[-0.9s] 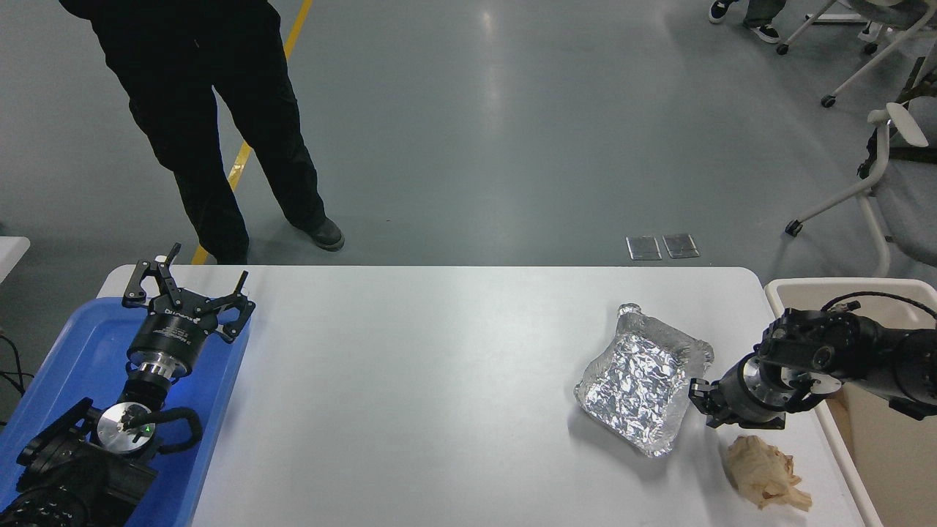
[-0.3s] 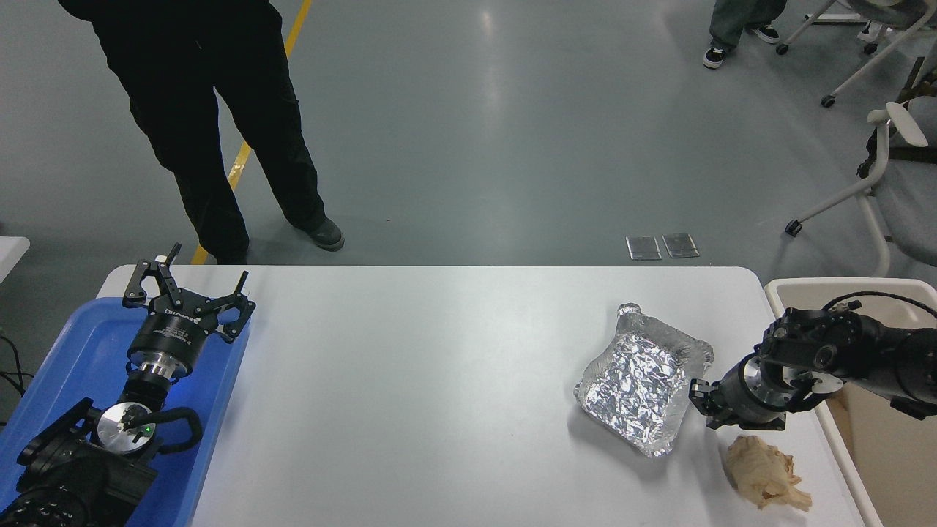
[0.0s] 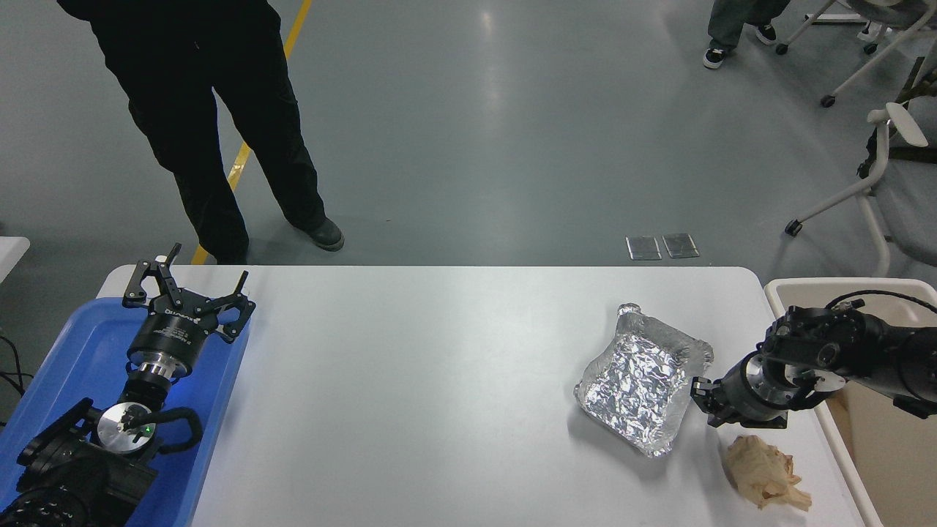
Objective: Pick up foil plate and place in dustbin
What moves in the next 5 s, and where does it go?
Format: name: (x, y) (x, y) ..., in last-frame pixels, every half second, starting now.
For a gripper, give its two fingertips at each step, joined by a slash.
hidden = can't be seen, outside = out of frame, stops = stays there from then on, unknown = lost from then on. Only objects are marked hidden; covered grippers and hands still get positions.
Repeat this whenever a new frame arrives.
right gripper: (693, 392)/(703, 407) (694, 389)/(704, 405) (697, 388)/(708, 405) (706, 388)/(747, 406) (699, 353)/(765, 377) (687, 294)/(775, 315) (677, 284)/(767, 299) (640, 321)/(716, 341) (643, 365)/(700, 390) (654, 390)/(676, 402) (656, 391)/(671, 407)

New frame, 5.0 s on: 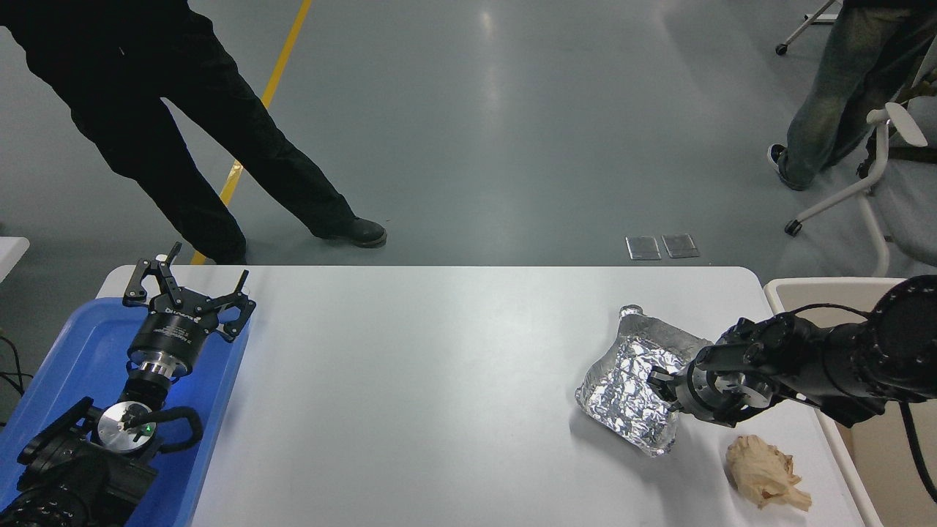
silver foil plate: (643, 382) (640, 373) (634, 339) (633, 282) (670, 256) (806, 261) (895, 317) (924, 365) hidden hidden hidden
right gripper: (656, 391)/(671, 407) (660, 381)/(673, 398) (676, 340)/(681, 357) (687, 282)/(682, 302) (729, 257)/(719, 278) (858, 277)/(846, 294) outside outside outside outside outside

